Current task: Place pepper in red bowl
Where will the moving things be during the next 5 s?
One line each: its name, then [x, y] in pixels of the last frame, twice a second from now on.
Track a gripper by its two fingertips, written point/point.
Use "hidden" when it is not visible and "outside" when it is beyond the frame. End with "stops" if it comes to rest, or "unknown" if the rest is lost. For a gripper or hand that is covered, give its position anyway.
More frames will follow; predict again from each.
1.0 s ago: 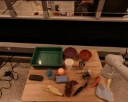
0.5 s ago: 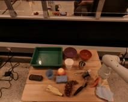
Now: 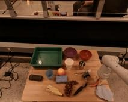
red chili pepper: [96, 82] [98, 82] [99, 82] [100, 81] [100, 81] [98, 77] [95, 71] [91, 65] [90, 64] [90, 64] [87, 61]
robot's right gripper: [98, 83]/[97, 82] [99, 83]/[98, 83] [100, 82]/[99, 81] [100, 80]/[100, 80] [100, 80]/[100, 80] [99, 78]/[98, 77] [95, 71]/[94, 70] [92, 66]/[91, 65] [91, 64]/[90, 64] [91, 64]/[90, 63] [89, 60]/[88, 59]

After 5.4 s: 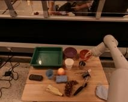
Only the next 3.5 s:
red chili pepper: [85, 58] [84, 56] [84, 56] [84, 56] [83, 57] [83, 58] [84, 56] [85, 56]
robot's right gripper: [86, 59]/[86, 58] [84, 56]/[84, 55] [85, 56]/[84, 55] [86, 58]/[82, 53] [88, 61]/[81, 51] stops

